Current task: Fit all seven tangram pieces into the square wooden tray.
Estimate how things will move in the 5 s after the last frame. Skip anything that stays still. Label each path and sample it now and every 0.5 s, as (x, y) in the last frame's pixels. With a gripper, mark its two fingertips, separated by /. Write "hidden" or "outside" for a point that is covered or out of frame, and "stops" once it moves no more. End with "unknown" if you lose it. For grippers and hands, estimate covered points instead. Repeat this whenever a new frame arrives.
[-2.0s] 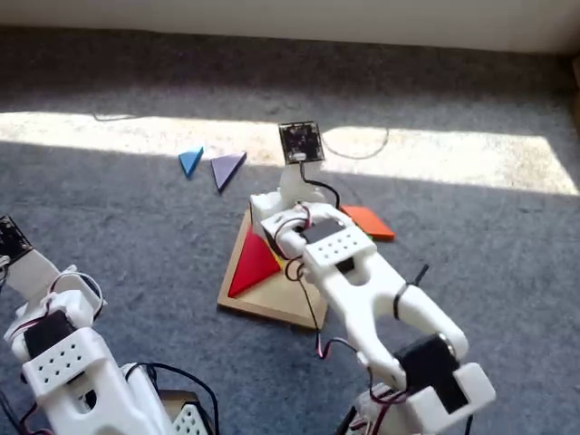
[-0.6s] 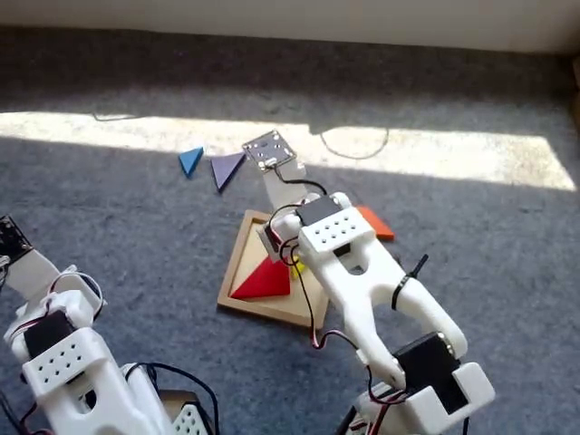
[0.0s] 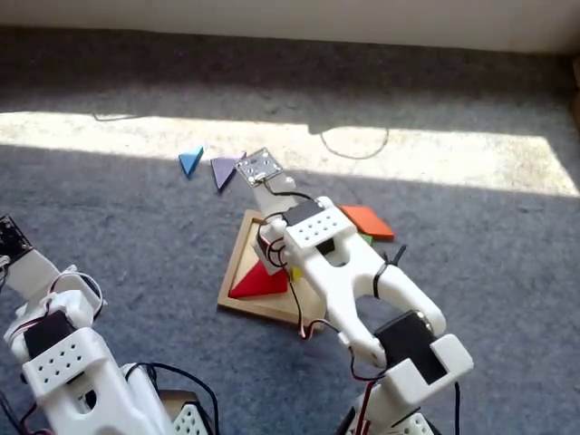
large red triangle: (266, 275) (262, 270) (259, 267) (256, 265) (253, 263) (253, 263) (253, 263) (252, 264) (246, 270) (241, 276) (241, 276)
large yellow triangle: (305, 240) (305, 240) (305, 240) (305, 240) (305, 240) (305, 240) (299, 244) (291, 248) (283, 248) (269, 244) (270, 249)
square wooden tray: (282, 269) (282, 269) (282, 269) (282, 269) (282, 269) (282, 269) (282, 269) (281, 270) (275, 274) (270, 277) (270, 277)
right gripper: (279, 269)/(295, 259) (269, 260)/(284, 250) (264, 267)/(279, 257) (270, 269)/(285, 259) (292, 253)/(308, 245) (334, 240)/(351, 236) (329, 229)/(347, 225) (312, 221)/(330, 216) (291, 226)/(308, 220) (264, 229)/(280, 221) (258, 238)/(274, 229)

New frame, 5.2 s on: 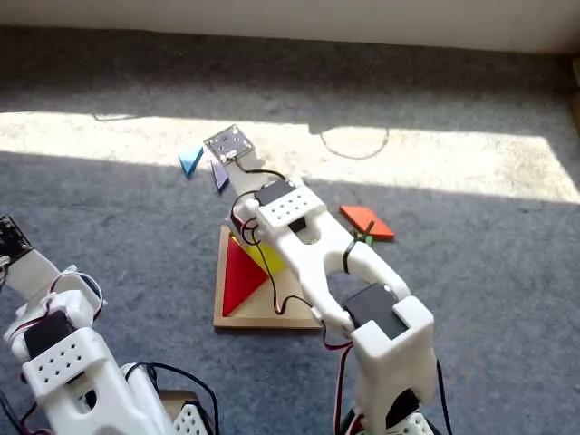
green square: (356, 247) (356, 247) (356, 247) (356, 247) (354, 240) (336, 237) (304, 287) hidden hidden hidden (292, 284)
right gripper: (255, 242)/(271, 233) (321, 220)/(349, 211) (328, 227)/(364, 223) (325, 238)/(370, 241) (328, 237)/(370, 239) (317, 240)/(351, 235) (287, 299)/(316, 277) (281, 303)/(308, 279) (290, 295)/(319, 273) (302, 284)/(333, 265) (314, 274)/(347, 257)

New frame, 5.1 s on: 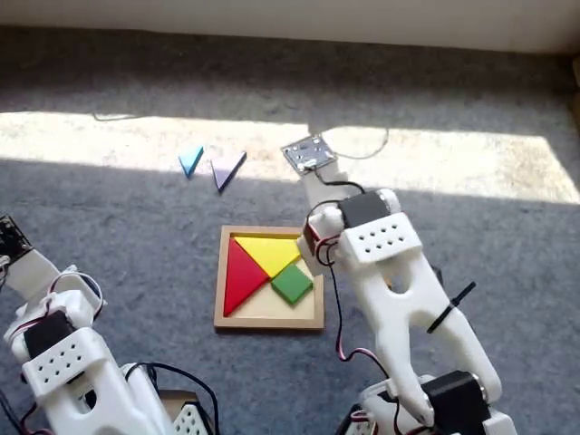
right gripper: (315, 273)/(349, 256) (341, 284)/(379, 262) (348, 284)/(385, 262) (351, 282)/(385, 262) (354, 279)/(390, 262) (333, 278)/(361, 258) (306, 283)/(330, 263) (295, 275)/(323, 263) (293, 268)/(322, 262) (300, 264)/(330, 263) (321, 265)/(352, 265)

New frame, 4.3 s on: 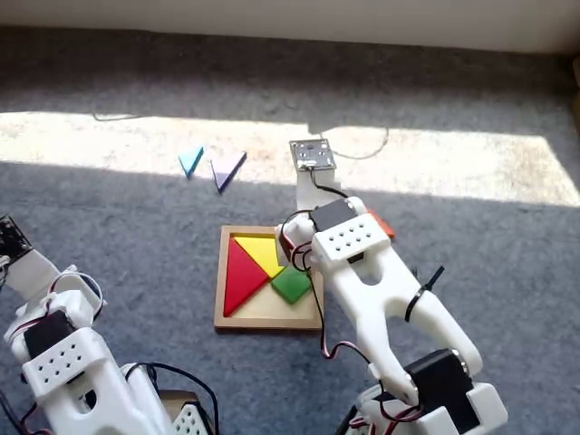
small blue triangle: (190, 160) (190, 160) (190, 160) (190, 160) (190, 160) (190, 160) (190, 160) hidden (190, 160) (193, 167) (179, 187)
left gripper: (98, 306)/(80, 317) (95, 302)/(77, 313) (93, 298)/(75, 309) (116, 267)/(87, 271) (145, 230)/(104, 224) (169, 195)/(126, 185) (189, 163)/(151, 151) (206, 169)/(170, 153) (208, 164)/(174, 152) (209, 172)/(183, 160) (194, 191)/(163, 181)
right gripper: (292, 264)/(322, 262) (313, 265)/(344, 264) (334, 265)/(365, 267) (344, 270)/(376, 272) (352, 275)/(383, 278) stops

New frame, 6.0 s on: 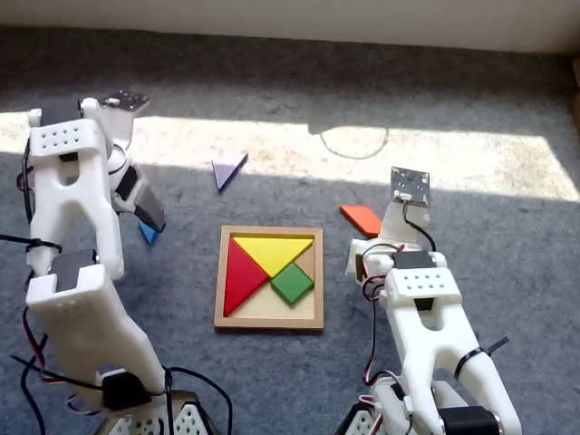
small blue triangle: (150, 227) (150, 227) (147, 225) (146, 224) (142, 226) (140, 226) (138, 225) (146, 227) (188, 252) (230, 277) (260, 297)
left gripper: (162, 229)/(121, 223) (164, 239)/(130, 228) (158, 237)/(130, 227) (169, 223)/(135, 220) (160, 227)/(128, 219) (159, 233)/(128, 222) (151, 231)/(128, 221) (159, 233)/(137, 223) (198, 259)/(181, 244) (236, 285)/(225, 266) (263, 302)/(257, 282)
right gripper: (355, 277)/(386, 281) (355, 277)/(386, 281) (355, 277)/(386, 281) (355, 277)/(386, 281) (356, 278)/(386, 281) (356, 279)/(386, 281) (356, 279)/(386, 281) (360, 278)/(389, 281) (378, 275)/(406, 282) (396, 271)/(423, 284) (407, 269)/(433, 285)

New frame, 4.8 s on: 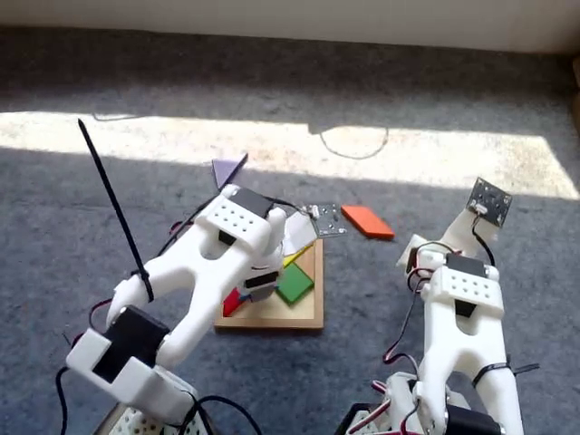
small blue triangle: (255, 292) (262, 299) (265, 303) (268, 298) (270, 294) stops
orange parallelogram: (367, 222) (367, 222) (367, 222) (367, 222) (367, 222) (367, 222) (367, 222) (367, 222) (367, 222) (365, 227) (364, 235)
left gripper: (259, 300)/(252, 279) (262, 299)/(256, 278) (262, 294)/(254, 271) (260, 282)/(251, 264) (257, 270)/(247, 257) (240, 261)/(228, 252) (163, 278)/(145, 271) (117, 327)/(98, 330) (112, 343)/(94, 349) stops
right gripper: (407, 269)/(433, 285) (407, 269)/(433, 285) (407, 269)/(433, 285) (407, 269)/(433, 285) (407, 269)/(433, 285) (406, 268)/(433, 282) (393, 254)/(426, 262) (353, 226)/(396, 224) (340, 219)/(382, 212) (341, 222)/(381, 212) (344, 232)/(382, 217)

